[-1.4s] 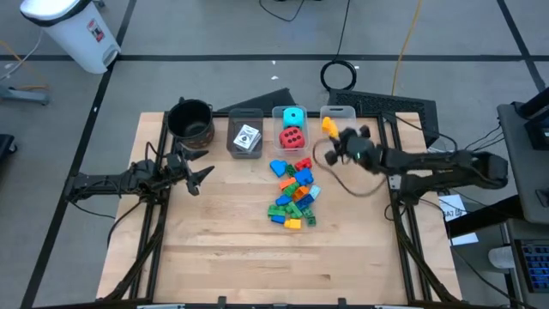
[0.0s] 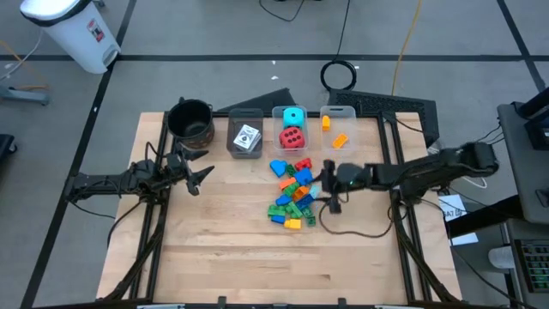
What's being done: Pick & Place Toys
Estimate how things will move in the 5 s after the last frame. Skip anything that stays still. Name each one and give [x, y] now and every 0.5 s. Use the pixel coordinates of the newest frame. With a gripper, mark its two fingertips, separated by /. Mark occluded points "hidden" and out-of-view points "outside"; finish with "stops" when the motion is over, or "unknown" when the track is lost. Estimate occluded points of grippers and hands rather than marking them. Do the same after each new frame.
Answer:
dark blue toy brick: [305, 202] [307, 191] [309, 181] [311, 170] [335, 131] [338, 125] stops
robot's right gripper: [311, 196]/[309, 182] [309, 208]/[306, 195] [309, 205]/[308, 199] [313, 170]/[314, 164] [337, 126]/[341, 123] [339, 122]/[346, 118] [327, 125]/[337, 117] [313, 183]/[314, 171] [320, 199]/[320, 192] [319, 204]/[319, 198] [309, 199]/[309, 199]

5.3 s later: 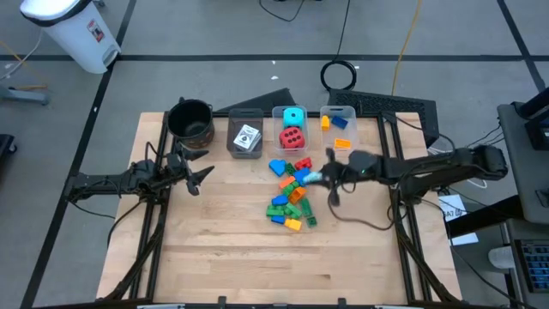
orange-yellow toy brick: [342, 143] [343, 143] [343, 143] [343, 143] [342, 143] [342, 148] [343, 154] [343, 161] [344, 161] [343, 157] [339, 155]
small yellow toy brick: [325, 123] [325, 123] [325, 123] [325, 123] [325, 123] hidden hidden hidden [330, 155] [329, 152] [326, 148]
clear plastic container: [338, 129] [338, 129] [338, 129] [338, 129] [338, 129] [338, 131] [337, 136] [336, 140] [336, 140] [336, 136] [335, 134]
dark blue toy brick: [339, 122] [339, 122] [339, 122] [339, 122] [339, 122] [339, 127] [338, 135] [338, 143] [338, 143] [337, 140] [336, 137]
light blue toy brick: [312, 178] [332, 138] [341, 129] [342, 134] [342, 135] hidden hidden hidden [345, 151] [343, 148] [341, 145]
large blue toy block: [303, 177] [303, 177] [303, 177] [303, 177] [303, 177] [304, 180] [307, 183] stops
robot's right gripper: [308, 177]/[308, 177] [330, 123]/[330, 123] [336, 124]/[340, 121] [319, 135]/[323, 128] [303, 167]/[305, 157] [302, 165]/[305, 157] [308, 173]/[310, 167] [308, 174]/[309, 169] [336, 176]/[336, 174] [335, 165]/[335, 165] [323, 155]/[323, 155]

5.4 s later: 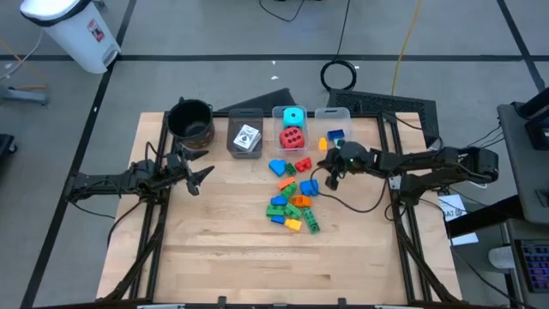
red toy brick: [303, 165] [303, 165] [303, 165] [306, 170] [312, 175] [319, 179] [319, 180] [320, 180] [320, 180] [320, 175] [326, 150]
robot's right gripper: [317, 163]/[317, 163] [305, 176]/[305, 176] [302, 162]/[302, 162] [303, 165]/[303, 165] [319, 178]/[319, 178] [324, 186]/[325, 180] [321, 192]/[325, 178] [321, 188]/[324, 174] [318, 187]/[321, 175] [319, 183]/[320, 177] [326, 149]/[330, 145]

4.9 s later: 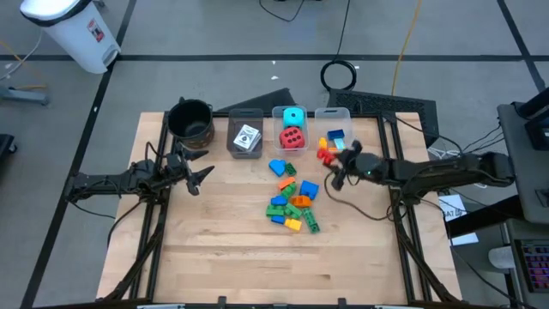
red toy brick: [325, 156] [329, 125] [322, 128] stops
robot's right gripper: [325, 160]/[328, 154] [327, 130]/[332, 127] [323, 126]/[332, 121] [309, 148]/[315, 135] [314, 192]/[315, 177] [310, 194]/[313, 178] [310, 201]/[311, 186] [309, 195]/[311, 180] [311, 192]/[312, 184] [311, 188]/[311, 188] [307, 192]/[307, 192]

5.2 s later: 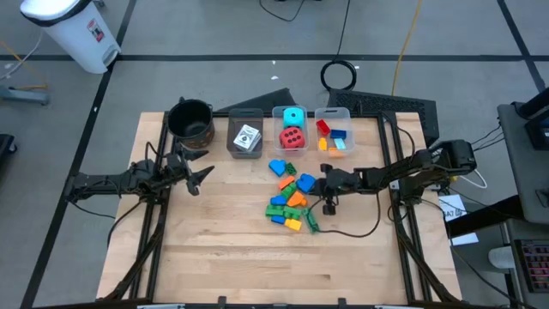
large blue toy block: [305, 183] [305, 183] [305, 183] [305, 183] [304, 181] [300, 180] [308, 165] [319, 147] [330, 128] [335, 131] [339, 133]
robot's right gripper: [308, 192]/[308, 192] [314, 188]/[317, 183] [311, 193]/[314, 187] [309, 190]/[311, 185] [309, 184]/[310, 180] [303, 181]/[303, 180] [301, 180]/[301, 180] [314, 152]/[314, 152] [333, 127]/[333, 127] [341, 121]/[342, 121] [333, 123]/[340, 118]

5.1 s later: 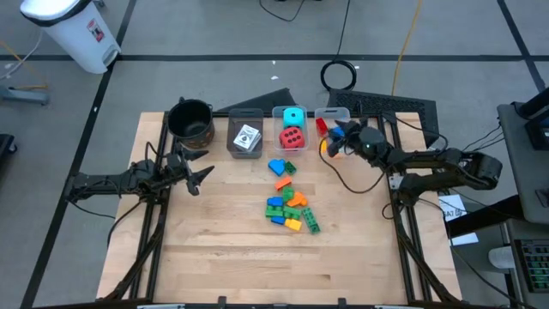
blue heart-shaped block: [276, 167] [276, 167] [276, 167] [278, 167] [292, 175] [305, 185] stops
small dark green toy brick: [290, 168] [290, 168] [290, 168] hidden hidden [335, 191] [336, 191] [336, 190] [336, 190] stops
orange toy brick: [283, 183] [283, 183] [283, 183] [283, 184] [290, 185] [294, 190] stops
robot's right gripper: [327, 126]/[334, 120] [306, 161]/[310, 151] [281, 176]/[281, 175] [278, 165]/[278, 165] [295, 178]/[295, 178] [313, 182]/[313, 181] [330, 189]/[333, 177] [333, 200]/[338, 182] [333, 196]/[338, 183] stops

